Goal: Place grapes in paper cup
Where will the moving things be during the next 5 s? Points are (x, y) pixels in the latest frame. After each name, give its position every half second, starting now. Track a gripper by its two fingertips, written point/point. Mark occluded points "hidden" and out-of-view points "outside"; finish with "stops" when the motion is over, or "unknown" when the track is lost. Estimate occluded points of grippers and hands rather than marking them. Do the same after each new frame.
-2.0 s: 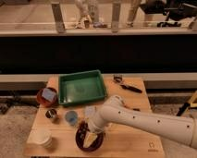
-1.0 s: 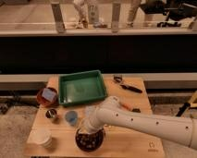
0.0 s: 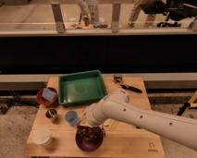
bunch of dark grapes: (87, 132) (81, 129) (75, 127) (68, 125) (62, 123) (56, 120) (51, 120) (48, 121) (45, 122) (42, 123) (41, 125)
robot's right gripper: (81, 119)/(81, 118) (80, 111)/(80, 109) (76, 106)/(76, 104) (69, 107)/(69, 105) (58, 108)/(58, 106) (47, 108)/(47, 106) (39, 109)/(38, 107) (36, 110)/(36, 108) (35, 111)/(35, 109) (31, 113)/(31, 111) (26, 114)/(25, 112)

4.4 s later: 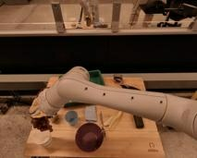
bunch of dark grapes: (42, 123) (41, 124) (41, 126) (40, 127) (39, 128) (39, 130) (38, 131) (38, 132) (39, 132) (40, 132) (41, 133)
robot's right gripper: (32, 113)/(32, 111) (27, 114)/(26, 112) (23, 117)/(22, 115) (20, 119)/(19, 117) (22, 121)/(21, 119) (24, 122)/(23, 120) (27, 123)/(26, 122) (29, 124)/(28, 122) (30, 124)/(30, 122) (32, 125)/(30, 121) (33, 125)/(31, 121)

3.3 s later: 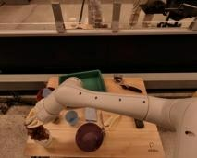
bunch of dark grapes: (38, 132) (39, 132) (40, 132) (40, 133) (41, 133) (42, 133) (43, 133) (44, 134) (44, 134) (45, 134) (46, 134)
white paper cup: (43, 138) (43, 138) (43, 138) (44, 138) (44, 138) (44, 138) (45, 138) (45, 138) (45, 138) stops
robot's right gripper: (28, 123)/(27, 122) (29, 124)/(29, 122) (31, 124)/(30, 122) (33, 125)/(31, 121) (34, 126)/(32, 121) (36, 126)/(33, 121) (38, 128)/(34, 119) (39, 128)/(35, 119) (40, 127)/(37, 120) (40, 128)/(38, 120) (42, 129)/(38, 120)

